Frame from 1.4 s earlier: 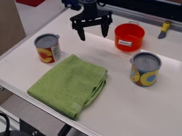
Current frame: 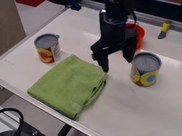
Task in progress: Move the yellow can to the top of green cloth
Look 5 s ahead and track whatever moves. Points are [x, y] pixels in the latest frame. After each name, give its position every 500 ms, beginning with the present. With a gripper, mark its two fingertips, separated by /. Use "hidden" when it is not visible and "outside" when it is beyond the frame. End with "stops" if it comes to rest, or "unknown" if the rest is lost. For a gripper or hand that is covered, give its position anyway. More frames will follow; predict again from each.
yellow pineapple can: [145, 69] [145, 69] [145, 69] [145, 69] [141, 68] [132, 65] [123, 62] [114, 58] [108, 54] [102, 50] [96, 45]
black robot gripper: [106, 72]/[129, 62] [139, 84]/[160, 73] [163, 86]/[180, 73] [166, 84]/[180, 70] [157, 82]/[170, 68] [142, 77]/[155, 64] [127, 76]/[144, 66] [116, 68]/[134, 57] [110, 65]/[127, 54] [103, 59]/[120, 49] [96, 55]/[114, 46]

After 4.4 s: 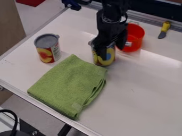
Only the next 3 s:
yellow pineapple can: [103, 51] [98, 46] [91, 40] [87, 37] [87, 35] stops
black robot gripper: [104, 60]/[121, 50] [97, 56]/[115, 46] [90, 50]/[107, 42] [86, 47]/[103, 39] [86, 46]/[102, 37] [82, 48]/[101, 40] [79, 49]/[100, 41]

